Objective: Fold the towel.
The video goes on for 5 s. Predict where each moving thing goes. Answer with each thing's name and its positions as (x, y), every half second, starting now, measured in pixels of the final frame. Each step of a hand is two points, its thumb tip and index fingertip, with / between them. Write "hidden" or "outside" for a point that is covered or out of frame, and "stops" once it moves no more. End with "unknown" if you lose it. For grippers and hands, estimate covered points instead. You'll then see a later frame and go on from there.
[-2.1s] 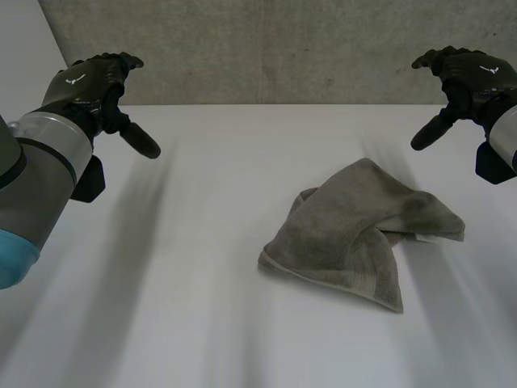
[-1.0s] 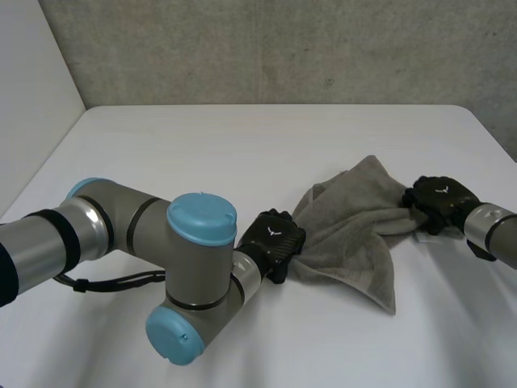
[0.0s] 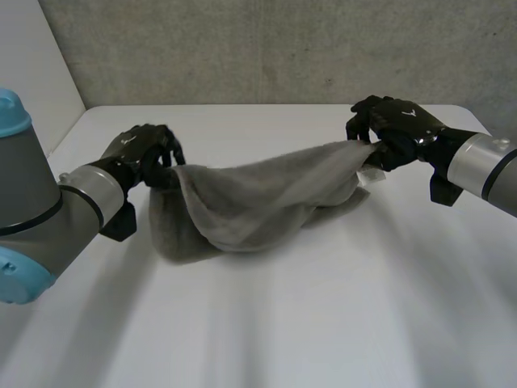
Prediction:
gray towel: (253, 200) (205, 171) (251, 254) (228, 286) (228, 286) (222, 273) (223, 268) (229, 273) (232, 274) (239, 264) (246, 252)
left hand: (174, 178)/(182, 162) (143, 92)/(159, 53) (299, 233)/(318, 132) (208, 271)/(228, 177) (176, 362)/(209, 269) (195, 346)/(217, 260) (193, 351)/(215, 266) (178, 366)/(200, 278) (159, 348)/(176, 276) (162, 280)/(170, 245) (162, 255)/(170, 205)
right hand: (369, 160)/(351, 139) (296, 137)/(275, 100) (365, 168)/(342, 95) (374, 256)/(343, 177) (372, 321)/(332, 256) (353, 246)/(335, 213) (346, 223)/(327, 170) (347, 261)/(313, 191) (344, 297)/(298, 231) (344, 297)/(297, 230) (347, 286)/(299, 227)

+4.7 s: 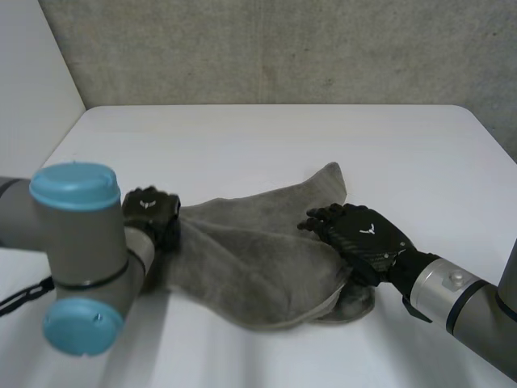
gray towel: (246, 254) (246, 251) (246, 251) (249, 249) (252, 245) stops
left hand: (170, 248)/(175, 222) (158, 259)/(166, 193) (162, 314)/(183, 238) (168, 313)/(189, 247) (169, 295)/(187, 244) (167, 258)/(176, 226) (159, 229)/(165, 209) (152, 215)/(158, 199) (153, 217)/(161, 201) stops
right hand: (347, 286)/(299, 226) (347, 286)/(300, 227) (347, 286)/(300, 228) (347, 287)/(301, 228) (347, 289)/(301, 229) (351, 293)/(306, 228) (366, 302)/(332, 229) (383, 312)/(363, 238) (379, 315)/(364, 267) (369, 311)/(357, 279) (359, 306)/(350, 291)

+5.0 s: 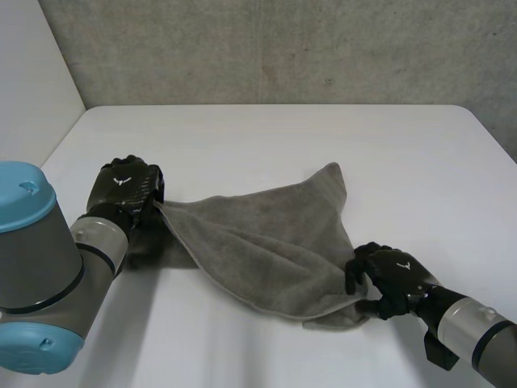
gray towel: (253, 246) (246, 232) (243, 226) (242, 227) (243, 217) (259, 204) (275, 191) (274, 208) (275, 210) (278, 203) (286, 179)
left hand: (153, 218)/(161, 202) (152, 207)/(160, 188) (153, 205)/(161, 184) (150, 205)/(157, 185) (144, 197)/(151, 178) (153, 200)/(161, 180) (162, 202)/(170, 183) (160, 246)/(170, 193) (150, 262)/(160, 208) (134, 258)/(142, 226) (122, 194)/(130, 170)
right hand: (359, 306)/(350, 291) (347, 259)/(331, 211) (343, 244)/(327, 175) (358, 249)/(350, 197) (375, 223)/(369, 199) (377, 212)/(366, 189) (379, 201)/(364, 179) (385, 246)/(361, 203) (401, 249)/(381, 210) (424, 224)/(415, 205) (465, 167)/(456, 152)

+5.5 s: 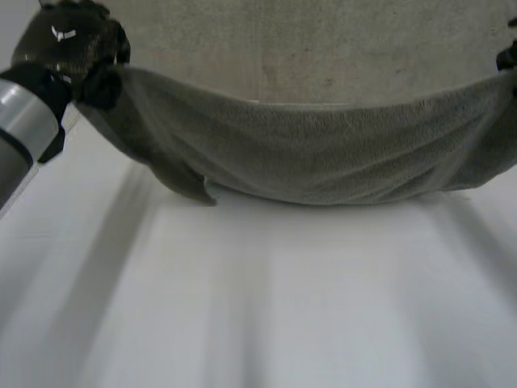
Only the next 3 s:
gray towel: (299, 144) (310, 168) (318, 194) (313, 225) (313, 233) (323, 225) (333, 234)
left hand: (112, 89)/(123, 65) (129, 133)/(139, 112) (142, 175)/(153, 157) (145, 201)/(156, 185) (165, 199)/(175, 186) (176, 188)/(186, 174) (182, 220)/(191, 206)
right hand: (515, 87)/(502, 66) (513, 111)/(501, 95) (511, 130)/(501, 117) outside (443, 175)/(432, 165) (471, 151)/(460, 141) (501, 181)/(490, 171)

